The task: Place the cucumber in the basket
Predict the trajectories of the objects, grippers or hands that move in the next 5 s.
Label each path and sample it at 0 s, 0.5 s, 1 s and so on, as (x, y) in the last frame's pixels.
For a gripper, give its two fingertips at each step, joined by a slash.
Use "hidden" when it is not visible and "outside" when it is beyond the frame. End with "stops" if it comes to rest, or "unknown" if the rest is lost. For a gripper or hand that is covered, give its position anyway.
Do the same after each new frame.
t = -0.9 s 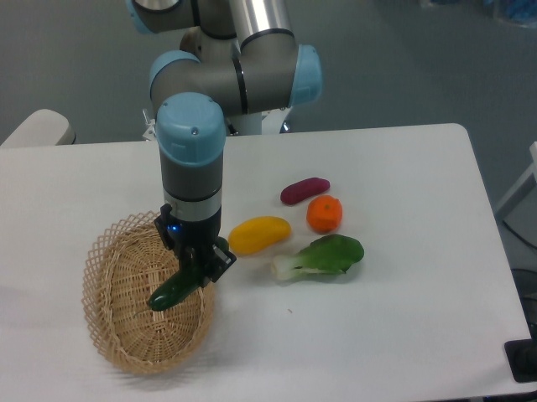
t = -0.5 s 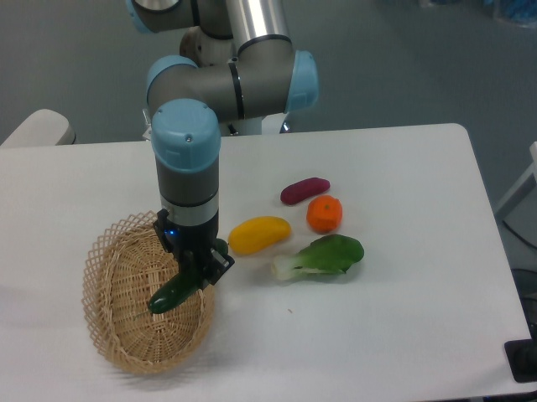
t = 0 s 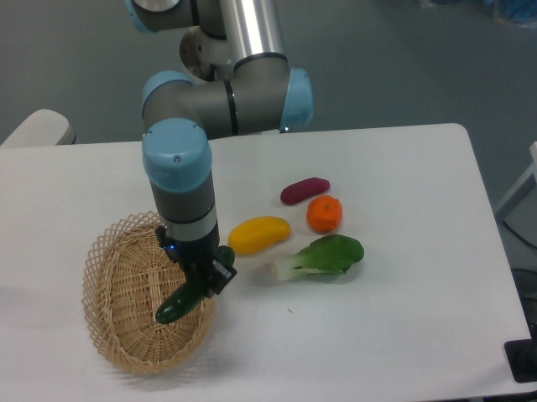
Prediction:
dark green cucumber: (196, 286) (185, 284) (175, 282) (164, 280) (157, 282) (149, 285) (149, 286) (153, 293) stops
gripper: (208, 291)/(198, 284) (205, 295)/(195, 288) (190, 286)/(179, 281) (177, 281)/(166, 279) (160, 286)/(148, 283) (160, 287)/(149, 284) (162, 289)/(147, 284) (172, 294)/(131, 282) (178, 316)/(135, 302) (222, 310)/(185, 283) (262, 281)/(236, 241)

